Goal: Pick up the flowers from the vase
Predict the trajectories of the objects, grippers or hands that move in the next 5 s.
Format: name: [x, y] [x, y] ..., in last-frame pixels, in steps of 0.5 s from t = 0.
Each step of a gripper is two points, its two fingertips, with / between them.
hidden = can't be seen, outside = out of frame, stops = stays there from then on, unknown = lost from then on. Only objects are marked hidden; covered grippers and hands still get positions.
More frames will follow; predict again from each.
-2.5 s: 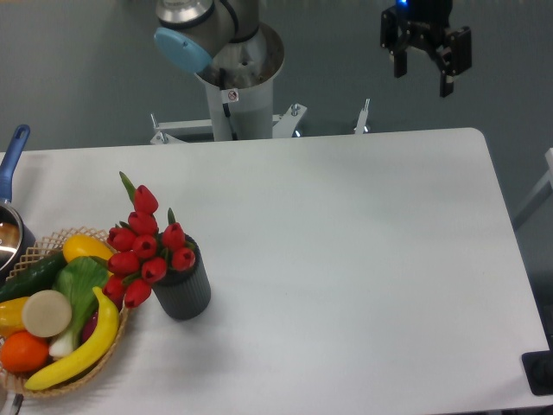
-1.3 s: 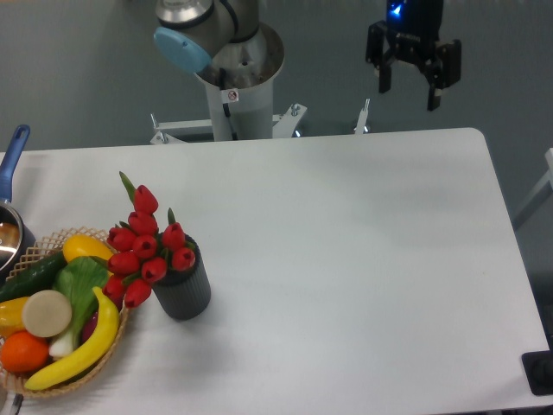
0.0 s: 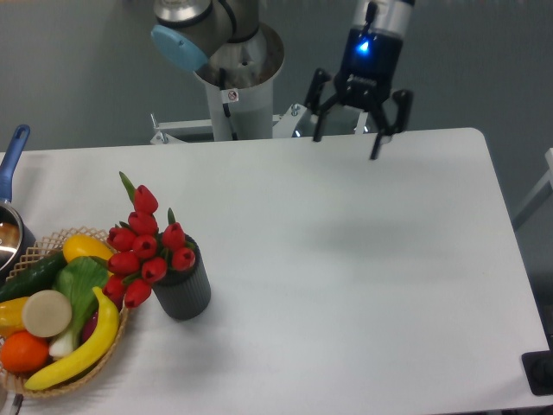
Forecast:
gripper: [372, 156]/[319, 140] [310, 200]/[266, 174] [269, 216]/[227, 185] [245, 233]/[205, 200] [221, 253]/[185, 216] [204, 256]/[171, 218] [189, 261]/[158, 222] [182, 262]/[152, 222] [177, 267]/[148, 227] stops

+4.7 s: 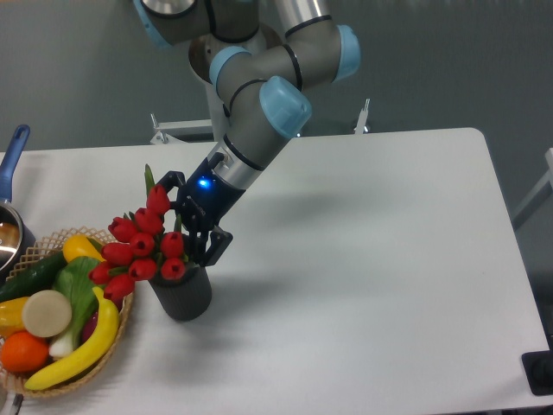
red tulip bouquet: [144, 248] [144, 248] [144, 248] [141, 248] [142, 252] [143, 250] [141, 241] [133, 223] [123, 204] [129, 182] [186, 156]
gripper: [178, 271]/[148, 230] [178, 272]/[148, 231] [177, 274]/[149, 235] [170, 271]/[152, 246] [171, 270]/[155, 249] [174, 268]/[159, 249] [171, 259]/[154, 240] [164, 243]/[146, 223] [149, 230]/[129, 209] [161, 214]/[136, 194] [198, 193]/[169, 174]

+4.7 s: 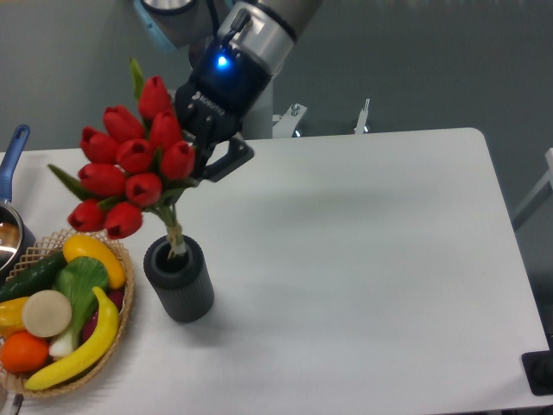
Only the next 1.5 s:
red tulip bouquet: [138, 164] [224, 149] [306, 151] [350, 152]
gripper: [166, 201]/[140, 181] [247, 186]/[215, 169] [322, 187]/[289, 173] [363, 185]/[330, 173]

